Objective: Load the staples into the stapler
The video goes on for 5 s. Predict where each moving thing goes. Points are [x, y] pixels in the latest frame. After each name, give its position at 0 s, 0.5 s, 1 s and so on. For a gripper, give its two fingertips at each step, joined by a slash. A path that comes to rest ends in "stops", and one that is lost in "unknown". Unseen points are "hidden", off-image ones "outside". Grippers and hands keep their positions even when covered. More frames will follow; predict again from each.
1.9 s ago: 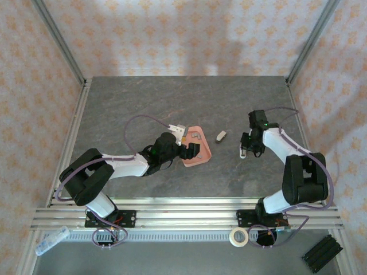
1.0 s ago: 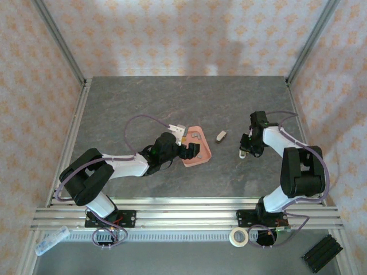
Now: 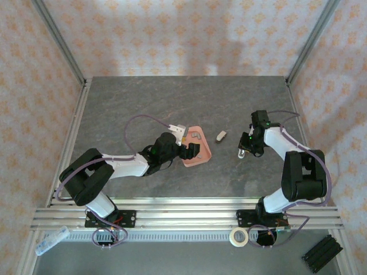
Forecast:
small silver staple strip: [241, 151] [241, 152] [241, 152] [241, 151] [240, 151] [240, 151] [240, 152] [239, 153] [237, 153] [229, 156] [221, 170]
robot's right gripper: [242, 148]/[246, 149] [242, 149]/[245, 151] [243, 150]/[245, 151] [243, 150]/[244, 150] [243, 150]/[243, 150] [242, 151]/[243, 151] [242, 151]/[242, 151] [241, 151]/[241, 151] [241, 152]/[241, 152] [230, 153]/[230, 153] [223, 171]/[224, 171]

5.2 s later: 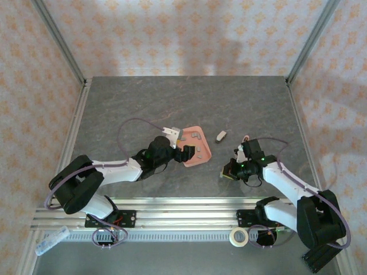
robot's left gripper: [180, 140]/[194, 146] [179, 140]/[193, 146] [180, 139]/[194, 145] [180, 141]/[194, 146] [175, 146]/[189, 152] stops
robot's right gripper: [223, 173]/[224, 174] [218, 176]/[219, 176] [218, 177]/[220, 178] [221, 172]/[224, 174] [221, 171]/[225, 172] [220, 173]/[226, 174] [215, 175]/[221, 176] stops

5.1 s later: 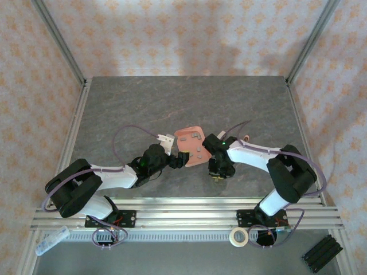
small silver staple strip: [217, 179] [217, 173] [232, 162] [238, 156] [239, 154] stops
robot's left gripper: [174, 145]/[188, 151] [174, 145]/[188, 151] [184, 136]/[198, 143] [188, 135]/[202, 141] [190, 131]/[204, 138] stops
robot's right gripper: [217, 176]/[219, 176] [218, 170]/[220, 170] [233, 156]/[235, 156] [245, 154]/[247, 154] [242, 152]/[244, 152] [242, 147]/[244, 148] [242, 148]/[244, 149] [242, 149]/[243, 150] [241, 150]/[243, 150] [239, 150]/[243, 152] [242, 144]/[247, 147]

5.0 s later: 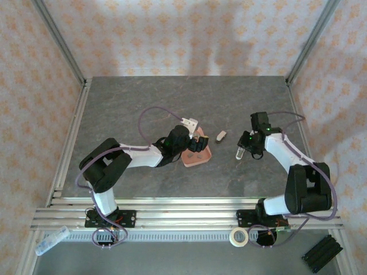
robot's left gripper: [191, 130]/[206, 137] [197, 137]/[211, 142] [193, 135]/[208, 142] [193, 125]/[209, 133] [190, 132]/[205, 139] [191, 138]/[205, 145] stops
robot's right gripper: [242, 145]/[247, 147] [246, 136]/[254, 141] [248, 128]/[256, 134] [248, 124]/[257, 129] [245, 119]/[256, 123] [242, 119]/[253, 123] [238, 132]/[246, 134] [239, 135]/[244, 137] [240, 136]/[249, 139] [242, 136]/[251, 139] [241, 140]/[249, 142]

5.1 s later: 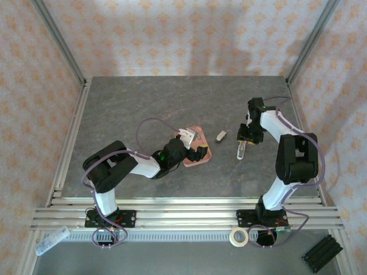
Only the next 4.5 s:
pink and white open stapler: [242, 147] [242, 147] [236, 149] [229, 154] [226, 160] stops
small silver staple strip: [241, 152] [241, 152] [235, 155] [228, 160] [226, 166] stops
robot's left gripper: [192, 136]/[206, 145] [190, 137]/[204, 145] [185, 140]/[200, 147] [183, 141]/[198, 147] [183, 140]/[198, 146] [185, 140]/[200, 146] [194, 137]/[208, 145] [208, 134]/[220, 143] [215, 138]/[226, 146] [221, 141]/[231, 148]
robot's right gripper: [241, 140]/[248, 142] [242, 140]/[247, 141] [236, 143]/[240, 143] [229, 147]/[232, 147] [225, 155]/[229, 154] [223, 156]/[231, 156] [226, 152]/[236, 153] [232, 163]/[240, 168] [233, 171]/[238, 176] [228, 170]/[232, 175]

